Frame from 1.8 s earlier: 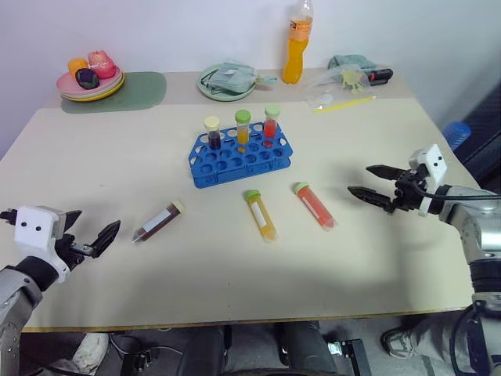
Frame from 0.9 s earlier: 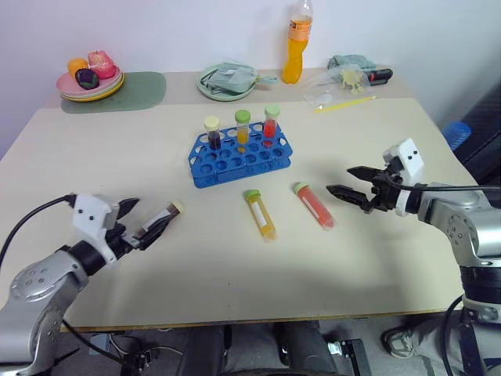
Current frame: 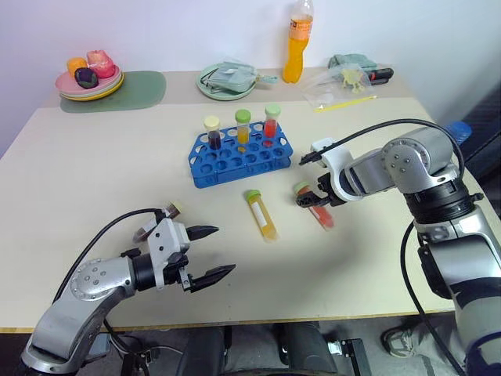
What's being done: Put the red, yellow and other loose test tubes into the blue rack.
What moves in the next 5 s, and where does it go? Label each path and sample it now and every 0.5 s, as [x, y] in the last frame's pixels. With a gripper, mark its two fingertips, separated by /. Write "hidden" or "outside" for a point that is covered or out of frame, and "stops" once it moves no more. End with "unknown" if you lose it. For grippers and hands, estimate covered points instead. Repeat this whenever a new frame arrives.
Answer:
red test tube with light green cap: [315, 206] [298, 155] [287, 125] [282, 124] [280, 129] [277, 129] [275, 132] [277, 139] [278, 144] stops
left gripper: [219, 229]/[236, 266] [209, 223]/[229, 258] [207, 204]/[230, 235] [206, 190]/[233, 218] [202, 186]/[230, 214] [201, 187]/[230, 214] [202, 188]/[230, 215] [177, 191]/[206, 217] [168, 202]/[192, 231] [176, 222]/[194, 254] [179, 227]/[197, 259]
right gripper: [315, 195]/[297, 202] [301, 148]/[284, 156] [295, 119]/[277, 122] [291, 117]/[274, 117] [289, 121]/[273, 121] [286, 121]/[270, 121] [283, 123]/[267, 124] [310, 136]/[287, 148] [307, 165]/[281, 178] [269, 197]/[251, 204] [267, 198]/[254, 203]

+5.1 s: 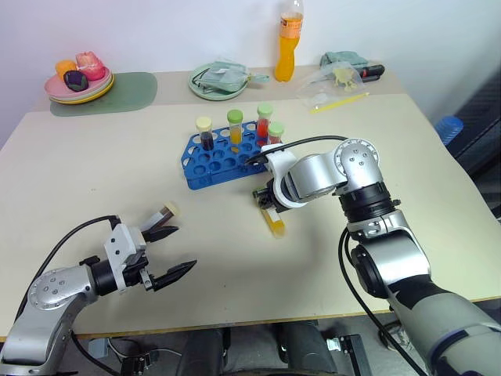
yellow test tube with green cap: [269, 213] [245, 142] [244, 132] [245, 136] [244, 138] [246, 139] [244, 140] [243, 148] [243, 150] stops
left gripper: [179, 228]/[197, 260] [185, 204]/[208, 233] [184, 191]/[213, 214] [180, 188]/[210, 210] [178, 189]/[208, 212] [177, 190]/[208, 212] [177, 190]/[207, 213] [176, 190]/[206, 213] [163, 204]/[178, 208] [154, 217]/[170, 226] [156, 219]/[164, 226]
right gripper: [268, 197]/[256, 202] [253, 125]/[236, 131] [253, 118]/[238, 122] [253, 124]/[238, 126] [252, 127]/[237, 129] [254, 127]/[239, 129] [252, 128]/[237, 130] [253, 132]/[233, 140] [257, 153]/[242, 177] [254, 188]/[251, 222] [248, 190]/[244, 226]

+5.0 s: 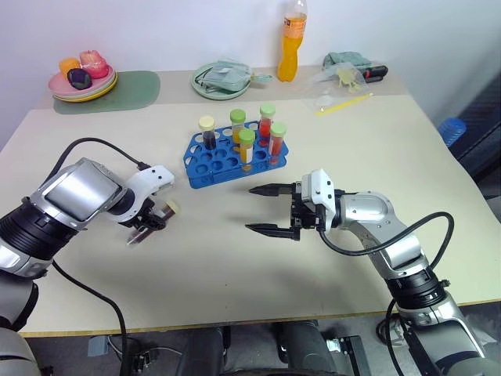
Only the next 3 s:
dark brown test tube with cream cap: [153, 223] [168, 129] [216, 130] [222, 142] [223, 146] [221, 155] [221, 157]
left gripper: [156, 219]/[164, 226] [163, 121]/[180, 132] [210, 125]/[226, 126] [216, 135]/[231, 136] [217, 138]/[233, 139] [209, 141]/[241, 145] [143, 177]/[176, 188]
right gripper: [248, 190]/[244, 226] [253, 185]/[246, 218] [257, 169]/[244, 194] [265, 166]/[249, 190] [266, 166]/[250, 190] [266, 168]/[251, 192] [325, 162]/[310, 183]

